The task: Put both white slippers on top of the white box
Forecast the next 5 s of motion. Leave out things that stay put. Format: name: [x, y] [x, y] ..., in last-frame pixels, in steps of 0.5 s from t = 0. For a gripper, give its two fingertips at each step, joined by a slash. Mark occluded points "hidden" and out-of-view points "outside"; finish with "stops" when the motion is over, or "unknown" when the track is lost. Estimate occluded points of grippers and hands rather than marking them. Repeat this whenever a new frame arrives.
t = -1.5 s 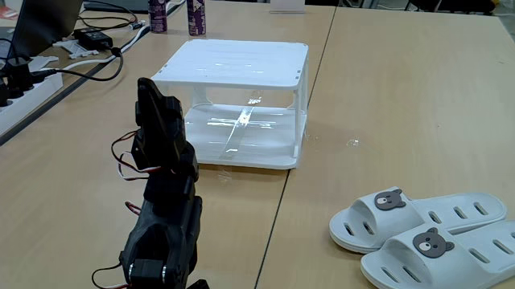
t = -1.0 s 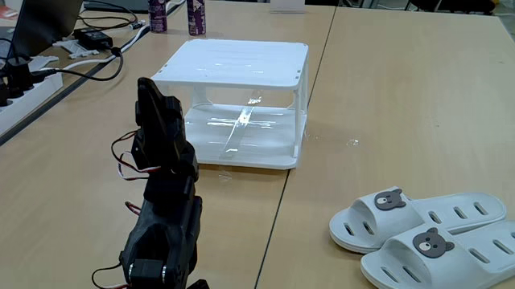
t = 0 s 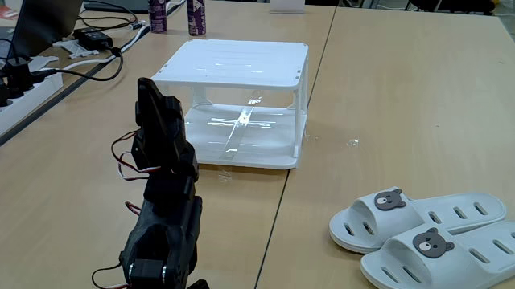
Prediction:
white slipper with bear face: [415, 218] [415, 218] [415, 218] [415, 218] [415, 218] [415, 218] [415, 218] [418, 217] [420, 218] [443, 136] [421, 63]
gripper: [144, 84]/[144, 84] [145, 82]/[145, 82] [187, 47]/[187, 47] [236, 148]/[236, 148] [332, 207]/[332, 207] [352, 200]/[348, 214] [376, 195]/[373, 208] [411, 190]/[406, 204] [411, 192]/[411, 192] [443, 103]/[443, 104] outside

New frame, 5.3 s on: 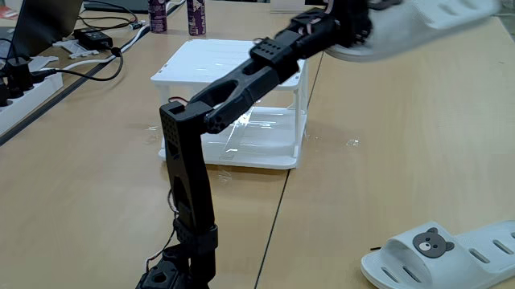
white slipper with bear face: [409, 20] [316, 16] [222, 12] [187, 21] [191, 39] [193, 48] [193, 53] stops
gripper: outside outside outside outside [206, 13]/[206, 13] [197, 12]/[194, 29] [197, 27]/[194, 49] [193, 25]/[189, 49] outside [180, 8]/[180, 8] [243, 122]/[243, 122]

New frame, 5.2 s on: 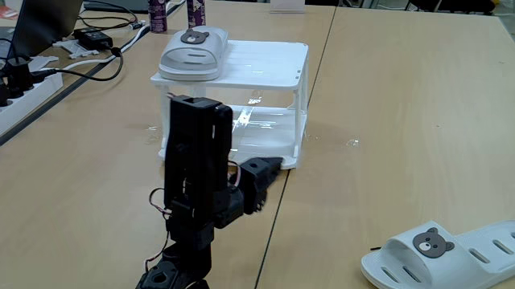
white slipper with bear face: [447, 257] [447, 257] [447, 257] [447, 257] [449, 257] [459, 236] [481, 187] [475, 108] [435, 28] [303, 5] [241, 3]
gripper: [283, 160]/[283, 161] [360, 247]/[360, 247] [372, 240]/[367, 253] [402, 232]/[399, 246] [454, 233]/[450, 246] [453, 231]/[453, 232] [479, 197]/[478, 197] [498, 38]/[498, 39] outside outside outside

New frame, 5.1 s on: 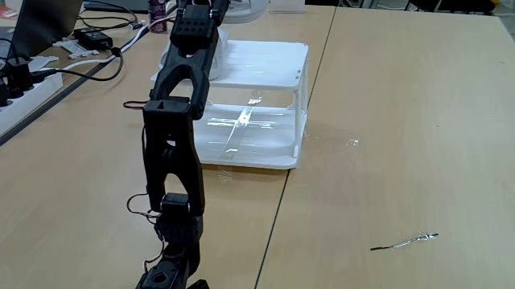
white slipper with bear face: [233, 3] [243, 18] [253, 32] [261, 46] [263, 53] stops
gripper: outside outside [253, 12]/[253, 13] [254, 18]/[254, 18] [255, 26]/[255, 26] [248, 25]/[245, 40] [244, 26]/[240, 42] [232, 23]/[229, 40] outside outside [138, 84]/[138, 84]

